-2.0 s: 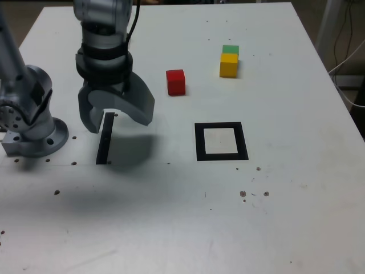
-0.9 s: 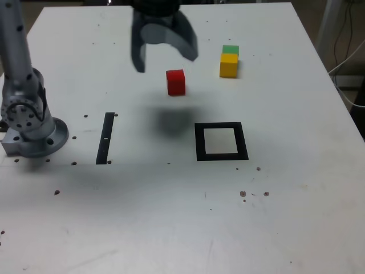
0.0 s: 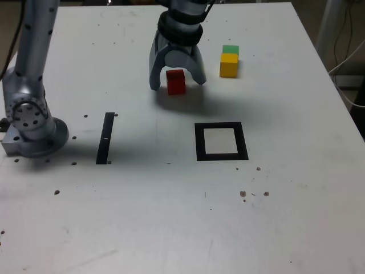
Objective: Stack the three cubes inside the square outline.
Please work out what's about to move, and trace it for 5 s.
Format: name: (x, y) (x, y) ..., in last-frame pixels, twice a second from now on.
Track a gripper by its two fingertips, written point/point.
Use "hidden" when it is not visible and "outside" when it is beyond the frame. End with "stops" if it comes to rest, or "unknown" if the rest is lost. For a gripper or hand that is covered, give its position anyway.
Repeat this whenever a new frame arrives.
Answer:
red cube: (176, 82) (176, 82) (177, 82) (177, 78) (175, 70) (182, 77) (203, 108) (212, 128) (214, 132) (216, 135) (216, 138)
gripper: (197, 92)/(157, 82) (191, 91)/(151, 82) (198, 87)/(165, 82) (183, 88)/(165, 84) (179, 88)/(168, 85) (186, 77)/(175, 74) (208, 123)/(196, 119) (219, 135)/(206, 131) (227, 139)/(206, 133) (244, 152)/(203, 137) (252, 122)/(203, 107)

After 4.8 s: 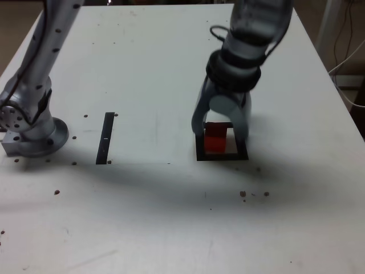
yellow cube: hidden (229, 66) (229, 66) (229, 66) (229, 66) (228, 66) (225, 66) (226, 56) (215, 49) (210, 74) (210, 108)
gripper: (250, 143)/(203, 126) (263, 75)/(213, 63) (251, 66)/(208, 51) (253, 75)/(214, 62) (249, 79)/(216, 69) (241, 75)/(219, 69) (234, 74)/(219, 70) (233, 63)/(222, 60) (223, 47)/(211, 44) (215, 93)/(200, 89) (217, 118)/(203, 114)

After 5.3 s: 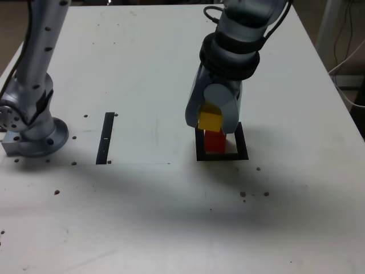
yellow cube: (210, 116) (214, 120) stops
green cube: hidden hidden hidden hidden hidden (228, 56) (228, 56) (228, 56) (229, 55) (231, 49) (234, 42)
gripper: (215, 127)/(201, 122) (221, 132)/(205, 127) (254, 140)/(203, 124) (253, 103)/(202, 93) (264, 47)/(220, 41) (252, 48)/(213, 40) (246, 64)/(215, 54) (239, 62)/(223, 57) (236, 60)/(225, 57) (237, 59)/(226, 56) (255, 46)/(241, 42)

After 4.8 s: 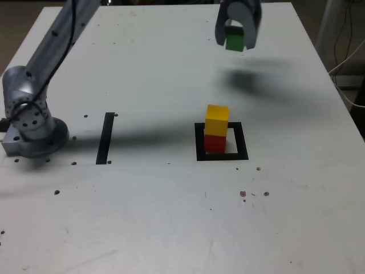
green cube: (234, 39) (234, 47) (211, 72) (204, 87) (208, 95) (211, 100) (214, 100) (216, 102) stops
gripper: (245, 45)/(233, 41) (244, 55)/(229, 51) (214, 83)/(199, 79) (215, 104)/(198, 99) (217, 107)/(201, 102) (218, 106)/(203, 101) (227, 111)/(207, 104) (233, 115)/(208, 105) (252, 119)/(207, 102) (249, 120)/(198, 100) (240, 90)/(182, 76)

